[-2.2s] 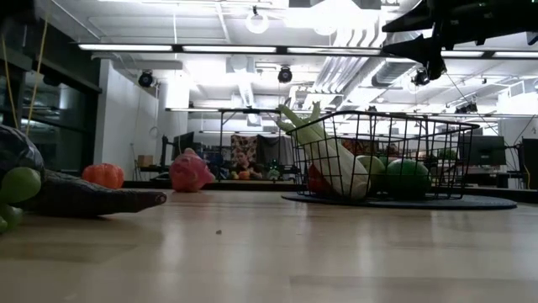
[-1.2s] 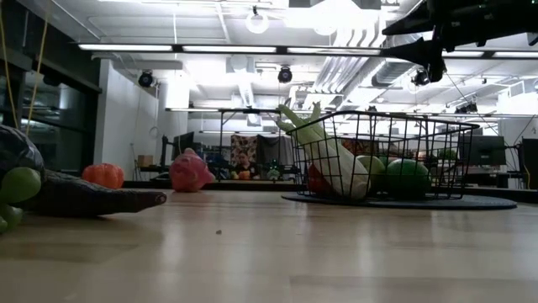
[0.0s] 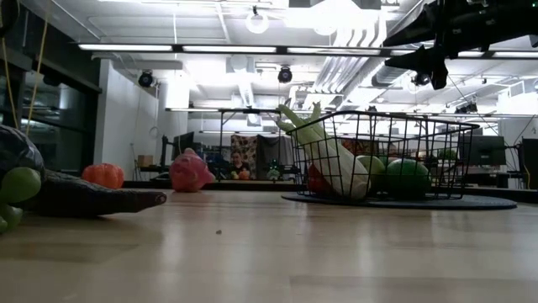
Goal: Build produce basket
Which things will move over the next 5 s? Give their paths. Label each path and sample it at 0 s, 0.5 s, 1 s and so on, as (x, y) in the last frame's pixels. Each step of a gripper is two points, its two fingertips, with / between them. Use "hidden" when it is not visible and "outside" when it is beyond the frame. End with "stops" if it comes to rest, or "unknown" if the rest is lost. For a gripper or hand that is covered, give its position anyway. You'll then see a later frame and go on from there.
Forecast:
red apple: hidden hidden hidden (63, 13) (211, 2) (234, 10) (238, 12) (279, 30) (349, 66) (374, 104) (368, 121)
robot's left gripper: outside outside outside (94, 28)/outside outside (232, 29)/outside (235, 27)/outside (272, 45)/(279, 7) (346, 76)/(366, 49) (361, 112)/(386, 90) (350, 119)/(378, 100)
robot's right gripper: (383, 46)/(384, 62) (384, 48)/(385, 65) (384, 53)/(386, 69) (384, 38)/(384, 57) (383, 20)/(381, 41) (377, 29)/(378, 49) (370, 40)/(372, 59) (369, 7)/(367, 28) outside stops

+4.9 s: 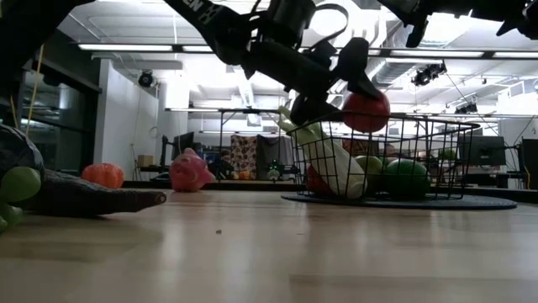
red apple: (366, 110) (375, 163) (385, 173) stops
dark green avocado: (406, 179) (408, 179) (421, 179) stops
robot's left gripper: (351, 116)/(379, 98) (349, 122)/(380, 104) (344, 82)/(368, 55) (287, 1)/outside outside outside outside outside outside stops
robot's right gripper: outside outside outside outside/(373, 6) (369, 6)/(368, 24) (368, 4)/(368, 19) (368, 6)/(369, 23) (369, 11)/(369, 31) (536, 41)/outside outside outside

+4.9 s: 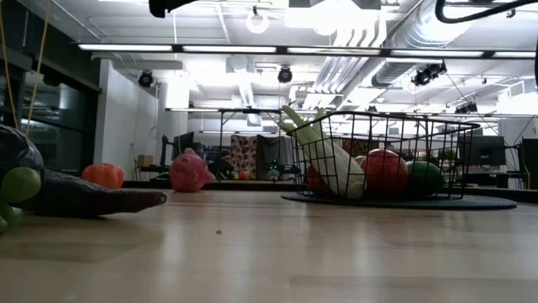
watermelon slice: hidden hidden hidden hidden (450, 59) (342, 3) (326, 3) (306, 0) (306, 3) (313, 14) (363, 74)
robot's right gripper: outside outside outside outside outside outside outside outside outside outside (362, 70)/(361, 71)

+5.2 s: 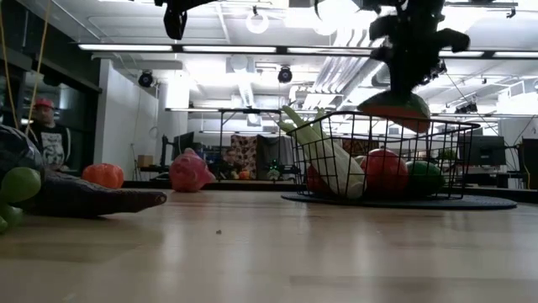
watermelon slice: (395, 111) (406, 136) (412, 148) (415, 152) stops
robot's left gripper: outside outside outside outside outside outside outside (133, 66)/(96, 27) (83, 168)/(20, 163) (81, 195)/(13, 200) (65, 199)/(25, 201)
robot's right gripper: (399, 97)/(393, 97) (406, 123)/(398, 123) (425, 123)/(402, 123) (390, 60)/(389, 77) outside/(357, 10) outside/(358, 8) outside/(358, 9) outside/(358, 9) outside/(358, 11) stops

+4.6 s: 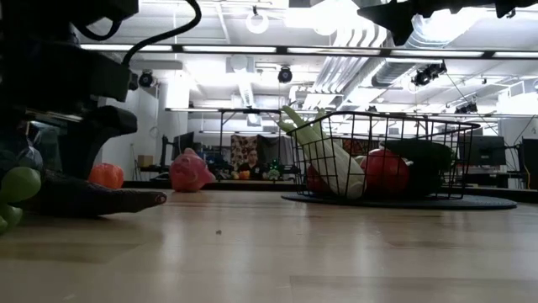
dark purple sweet potato: (86, 194) (88, 193) (177, 61) (197, 0) hidden (294, 5) (295, 9) (303, 10) (317, 10) (368, 18) (378, 17)
robot's left gripper: (78, 199)/(11, 205) (61, 197)/(30, 199) (156, 85)/(147, 81) outside outside (303, 13)/outside (301, 19)/(305, 5) (302, 16)/(305, 1) (287, 8)/outside outside outside
robot's right gripper: outside/(358, 13) outside/(358, 13) outside/(358, 11) outside outside outside outside outside outside outside/(357, 7) outside/(363, 4)

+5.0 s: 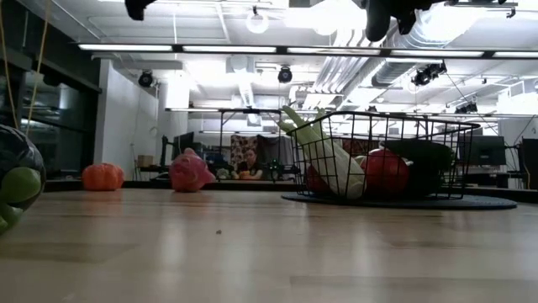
dark purple sweet potato: (378, 17) (380, 57) (382, 98) (372, 129) (366, 150) (368, 155) stops
robot's left gripper: outside outside outside outside outside outside (175, 1)/(175, 1) (175, 0)/(175, 0) (175, 0)/outside outside outside
robot's right gripper: outside/(363, 4) (365, 18)/(365, 24) (379, 105)/(374, 103) (381, 154)/(375, 152) (368, 154)/(363, 152) (370, 155)/(362, 151) (381, 125)/(368, 123) (355, 24)/(352, 48) outside outside (355, 9)/(349, 27)

